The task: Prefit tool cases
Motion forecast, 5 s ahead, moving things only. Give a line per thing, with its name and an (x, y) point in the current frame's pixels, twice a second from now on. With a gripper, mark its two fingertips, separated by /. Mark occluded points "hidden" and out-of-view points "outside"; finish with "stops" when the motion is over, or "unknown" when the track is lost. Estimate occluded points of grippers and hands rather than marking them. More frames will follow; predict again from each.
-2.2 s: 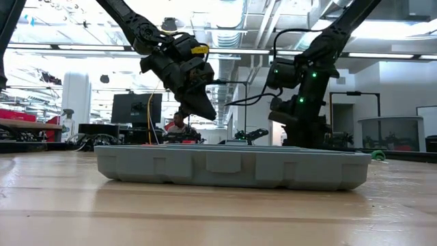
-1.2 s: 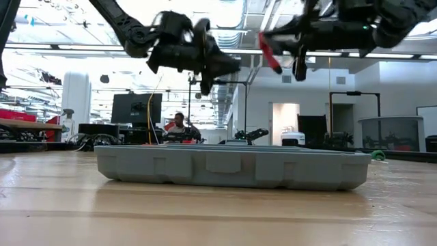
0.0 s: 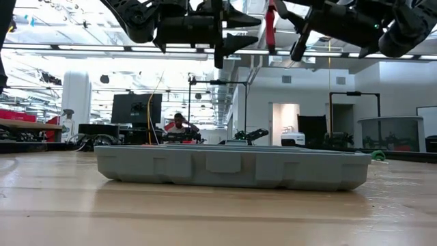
grey plastic tool case: (234, 167) (234, 167) (234, 167) (234, 167) (234, 167) (234, 167) (234, 167) (234, 167) (238, 169) (231, 167) (225, 165)
red and black pliers: (270, 25) (254, 25) (249, 22) (246, 24) (231, 48) (217, 62) (211, 70) (220, 109) (229, 131) (220, 141) hidden
left gripper: (261, 22)/(258, 39) (262, 26)/(257, 43) (262, 33)/(261, 40) (259, 38)/(257, 45) (234, 68)/(225, 74) (191, 90)/(213, 91) (175, 99)/(205, 101) (193, 132)/(205, 135) (200, 149)/(208, 150) (193, 150)/(204, 150) (202, 126)/(205, 124)
right gripper: (272, 0)/(274, 5) (255, 0)/(257, 5) (256, 0)/(255, 8) (261, 0)/(253, 16) (272, 11)/(266, 30) (274, 33)/(269, 50) (275, 63)/(274, 80) (282, 78)/(283, 93) (287, 87)/(290, 101) (288, 88)/(291, 103) (295, 86)/(297, 98)

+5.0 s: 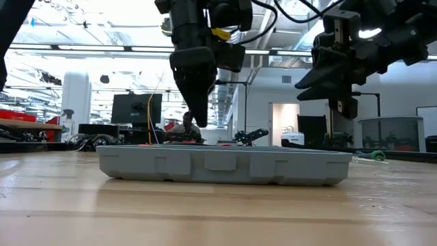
grey plastic tool case: (225, 165) (225, 165) (225, 165) (230, 166) (240, 167) (235, 167) stops
left gripper: (202, 126)/(205, 124) (216, 89)/(211, 96) (202, 77)/(196, 89) (200, 73)/(194, 86) (194, 75)/(189, 89) (191, 73)/(187, 88) (203, 65)/(200, 79) (211, 60)/(211, 72) (211, 61)/(214, 74) (212, 64)/(214, 78) (211, 65)/(213, 79)
right gripper: (295, 86)/(297, 98) (272, 107)/(274, 114) (240, 117)/(243, 122) (228, 129)/(232, 134) (226, 121)/(230, 125) (230, 111)/(233, 115) (240, 58)/(243, 63) (248, 63)/(250, 67) (259, 62)/(261, 66) (267, 66)/(269, 69) (259, 65)/(261, 68)

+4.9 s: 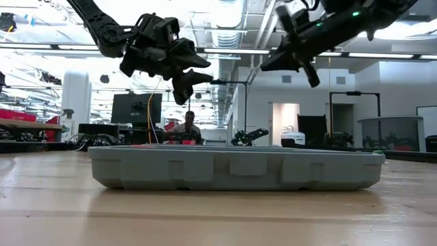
left gripper: (211, 64)/(213, 79) (211, 66)/(214, 79) (212, 66)/(215, 80) (213, 65)/(216, 78) (214, 64)/(216, 77) (214, 64)/(216, 77) (214, 64)/(216, 77) (214, 64)/(216, 78) (214, 63)/(216, 77) (217, 58)/(219, 72) (220, 54)/(222, 68)
right gripper: (260, 66)/(262, 70) (254, 60)/(256, 63) (250, 51)/(252, 55) (249, 46)/(251, 50) (249, 46)/(251, 50) (249, 46)/(251, 51) (249, 47)/(251, 51) (249, 49)/(251, 53) stops

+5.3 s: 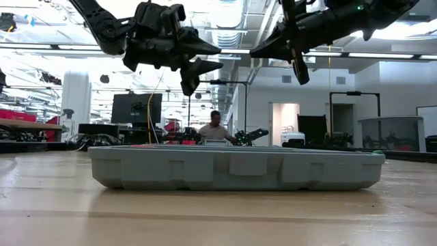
left gripper: (221, 51)/(223, 65) (224, 49)/(225, 64) (226, 48)/(227, 64) (229, 46)/(229, 63) (229, 47)/(229, 64) (221, 70)/(219, 82) (219, 106)/(216, 112) (214, 113)/(211, 120) (210, 115)/(208, 122) (208, 117)/(206, 123) (204, 124)/(201, 128)
right gripper: (249, 52)/(251, 57) (250, 53)/(252, 58) (251, 53)/(253, 59) (251, 54)/(253, 59) (252, 55)/(254, 60) (274, 73)/(277, 77) (271, 99)/(274, 103) (251, 124)/(260, 128) (247, 137)/(258, 139) (246, 146)/(259, 148) (244, 148)/(251, 150)

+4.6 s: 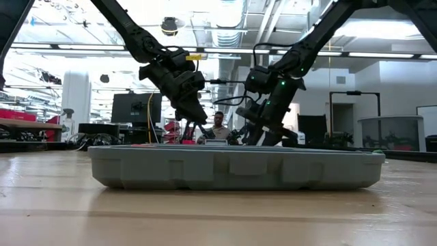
left gripper: (208, 118)/(206, 124) (203, 125)/(200, 130) (196, 133)/(193, 137) (209, 126)/(206, 131) (224, 117)/(221, 124) (225, 113)/(223, 123) (226, 111)/(225, 122) stops
right gripper: (246, 148)/(259, 150) (244, 148)/(249, 150) (259, 144)/(264, 147) (261, 138)/(267, 143) (256, 130)/(264, 137) (244, 118)/(252, 128) (255, 55)/(260, 65) (270, 46)/(278, 54) stops

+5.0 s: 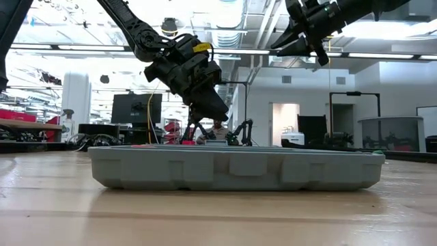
left gripper: (228, 109)/(227, 121) (228, 109)/(227, 121) (230, 107)/(229, 118) (232, 108)/(230, 117) (225, 120)/(224, 127) (218, 132)/(217, 137) (213, 132)/(211, 137) (210, 131)/(208, 136) (210, 131)/(208, 136) (210, 131)/(208, 137) (200, 136)/(197, 140)
right gripper: (270, 47)/(277, 55) (270, 47)/(277, 55) (268, 80)/(274, 87) (263, 116)/(270, 121) (252, 128)/(259, 132) (242, 140)/(249, 143) (237, 147)/(244, 149) (236, 149)/(243, 150) (239, 145)/(245, 147) (242, 141)/(247, 143) (237, 145)/(243, 148)

